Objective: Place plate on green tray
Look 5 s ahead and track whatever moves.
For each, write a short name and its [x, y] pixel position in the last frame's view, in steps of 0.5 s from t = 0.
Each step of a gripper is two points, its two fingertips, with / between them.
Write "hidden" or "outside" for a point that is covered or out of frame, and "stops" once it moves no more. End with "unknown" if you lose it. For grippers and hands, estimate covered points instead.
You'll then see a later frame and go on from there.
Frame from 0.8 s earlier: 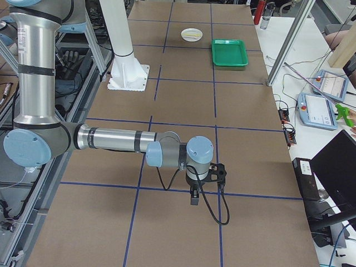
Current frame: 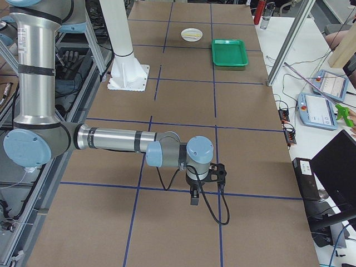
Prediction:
white round plate: [191, 34] [191, 34] [191, 34] [191, 34] [191, 34] [194, 34] [198, 34] [206, 37] [223, 45] [229, 49] [229, 52]
right gripper: outside outside [197, 20]/[197, 18] [195, 24]/[195, 23] [193, 29]/[193, 27] [194, 30]/[194, 29] [198, 29]/[198, 28] [205, 31]/[205, 30] [218, 39]/[218, 38] [223, 43]/[223, 41] [224, 45]/[223, 42]

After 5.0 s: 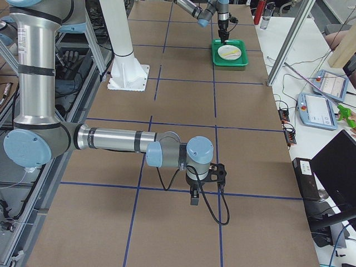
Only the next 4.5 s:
right gripper: [224, 45]/[223, 42] [215, 23]/[214, 21] [209, 9]/[209, 7] outside outside outside outside outside outside outside

